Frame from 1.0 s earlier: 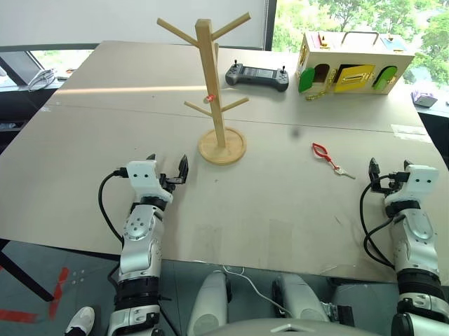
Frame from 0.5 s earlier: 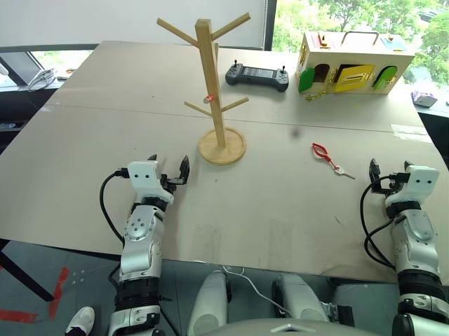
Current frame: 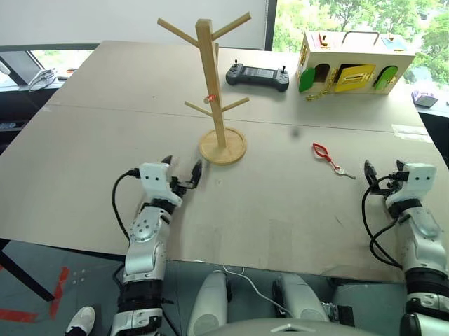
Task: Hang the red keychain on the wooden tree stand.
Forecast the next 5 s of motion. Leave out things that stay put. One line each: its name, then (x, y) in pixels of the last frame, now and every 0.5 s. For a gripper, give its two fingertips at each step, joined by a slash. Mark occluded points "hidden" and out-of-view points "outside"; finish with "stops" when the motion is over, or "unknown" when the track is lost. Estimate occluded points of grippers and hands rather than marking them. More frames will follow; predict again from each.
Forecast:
red keychain with key: (331, 160) (331, 160) (331, 160) (331, 160) (327, 158) (302, 104) (268, 106) (234, 109) (218, 115) (220, 116) (214, 114)
left gripper: (171, 155)/(201, 159) (235, 165)/(259, 185) (248, 171)/(269, 198) (248, 172)/(269, 200) (243, 163)/(266, 190) (176, 116)/(212, 138) (162, 116)/(197, 137) (147, 117)/(181, 136) (142, 118)/(175, 136) (141, 119)/(176, 136) (149, 132)/(183, 141)
right gripper: (366, 160)/(397, 160) (325, 175)/(342, 161) (319, 162)/(337, 151) (321, 160)/(330, 155) (321, 156)/(324, 153) (306, 101)/(309, 97) (273, 104)/(275, 100) (239, 108)/(242, 102) (222, 113)/(224, 107) (230, 110)/(242, 94) (276, 115)/(304, 95)

